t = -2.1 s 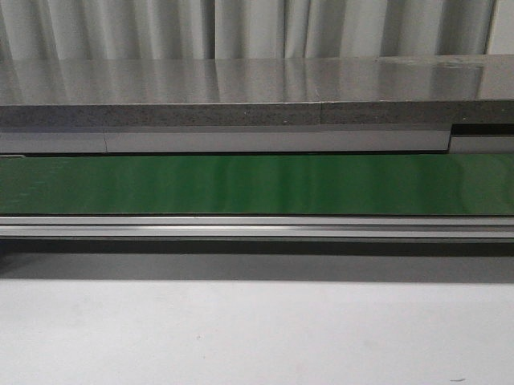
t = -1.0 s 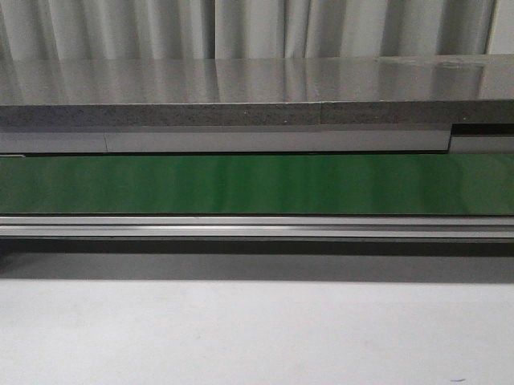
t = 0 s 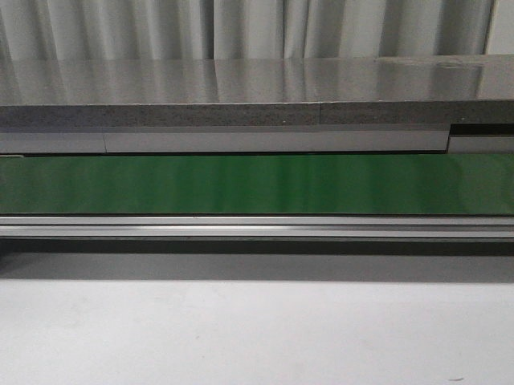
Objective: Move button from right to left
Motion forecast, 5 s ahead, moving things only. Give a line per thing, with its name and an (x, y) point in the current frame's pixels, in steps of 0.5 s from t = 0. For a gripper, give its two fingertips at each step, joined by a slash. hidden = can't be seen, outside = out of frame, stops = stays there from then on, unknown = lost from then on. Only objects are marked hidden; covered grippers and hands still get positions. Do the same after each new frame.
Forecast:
yellow-capped black push button: hidden hidden hidden hidden hidden (512, 171) (506, 171) (470, 172) (431, 171) (392, 171) (352, 172)

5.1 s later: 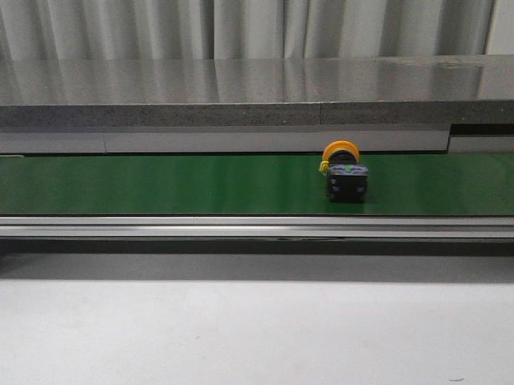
yellow-capped black push button: (345, 172) (307, 172) (271, 172) (235, 172) (199, 172) (162, 172) (131, 172) (122, 168) (59, 113) hidden hidden
black robot gripper: outside outside outside outside outside (24, 113)/(93, 111) (75, 170)/(156, 168) (90, 187)/(134, 188) (26, 136)/(66, 137) outside outside

